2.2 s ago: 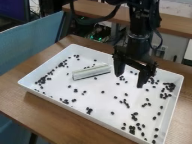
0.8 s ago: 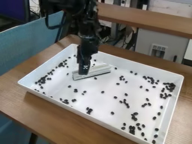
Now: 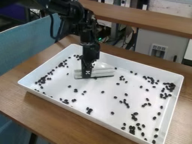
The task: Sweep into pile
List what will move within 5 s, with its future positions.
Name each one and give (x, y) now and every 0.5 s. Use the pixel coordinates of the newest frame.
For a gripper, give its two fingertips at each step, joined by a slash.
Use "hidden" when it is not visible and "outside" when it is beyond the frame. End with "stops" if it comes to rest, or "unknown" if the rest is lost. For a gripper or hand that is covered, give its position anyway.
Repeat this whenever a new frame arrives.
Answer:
silver aluminium bar: (94, 73) (84, 72) (74, 71) (64, 70) (74, 70) (98, 76) (121, 85) (147, 98) (135, 95) (96, 77) (55, 76)
black beans: (112, 92) (112, 92) (112, 92) (112, 92) (112, 92) (113, 93) (115, 94) (118, 96) (119, 97) stops
black robot gripper: (86, 78)/(88, 73) (76, 76)/(79, 74) (66, 75)/(70, 76) (56, 73)/(61, 77) (65, 73)/(71, 78) (89, 78)/(95, 83) (112, 88)/(118, 93) (137, 103)/(144, 108) (124, 100)/(130, 106) (87, 79)/(92, 85) (45, 79)/(50, 84)

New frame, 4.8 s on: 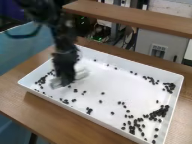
silver aluminium bar: (70, 79) (53, 76) (51, 77) (66, 83) (93, 90) (119, 97) (127, 99) (108, 87) (90, 75) (79, 88) (91, 95)
black beans: (119, 97) (119, 97) (119, 97) (119, 98) (121, 98) (123, 99) (124, 100) (124, 100) (125, 100) (125, 100) (126, 101)
black robot gripper: (61, 81)/(65, 86) (43, 80)/(48, 85) (40, 81)/(45, 87) (56, 87)/(61, 93) (83, 95)/(89, 101) (109, 102)/(116, 108) (116, 104)/(123, 110) (98, 91)/(104, 97) (79, 78)/(85, 84) (70, 92)/(76, 98) (81, 98)/(87, 105)

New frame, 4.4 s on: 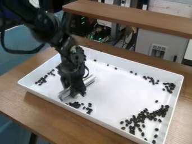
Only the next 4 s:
silver aluminium bar: (77, 87) (89, 93) (101, 99) (120, 107) (140, 115) (131, 98) (115, 92) (100, 85) (90, 81)
black beans: (125, 100) (126, 101) (128, 101) (130, 103) (135, 106) stops
black robot gripper: (68, 91)/(73, 97) (79, 97)/(85, 104) (90, 104)/(96, 111) (110, 111)/(117, 119) (129, 118)/(137, 127) (120, 101)/(128, 109) (105, 92)/(117, 100) (91, 83)/(105, 91) (83, 77)/(98, 85)

